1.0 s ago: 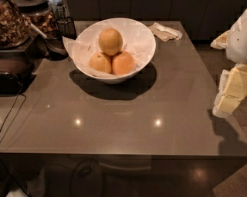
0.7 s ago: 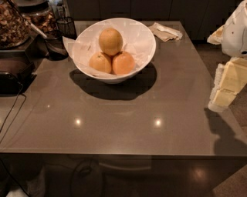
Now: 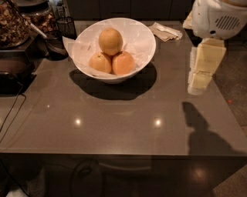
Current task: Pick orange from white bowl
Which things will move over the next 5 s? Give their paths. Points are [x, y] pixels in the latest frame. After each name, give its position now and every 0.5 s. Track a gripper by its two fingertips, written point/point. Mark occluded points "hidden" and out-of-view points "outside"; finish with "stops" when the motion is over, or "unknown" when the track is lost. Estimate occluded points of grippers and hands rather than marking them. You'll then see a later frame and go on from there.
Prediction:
robot gripper: [195, 92]/[184, 26] [190, 87]/[182, 21] [171, 67]/[170, 11] [152, 50]/[157, 3] [144, 46]/[151, 2] [125, 47]/[132, 9] [116, 47]/[124, 13] [110, 48]/[119, 18] [107, 50]/[116, 21] [104, 52]/[114, 25] [104, 52]/[113, 27]

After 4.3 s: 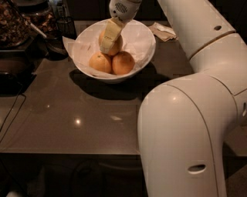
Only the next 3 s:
orange: [111, 41] [111, 41] [111, 41] [110, 41] [110, 36] [111, 31] [113, 31]
robot gripper: [104, 52]/[114, 24] [104, 52]/[113, 26] [104, 52]/[112, 29] [104, 52]/[111, 31] [103, 47]/[110, 28] [103, 43]/[110, 24] [104, 46]/[111, 25]

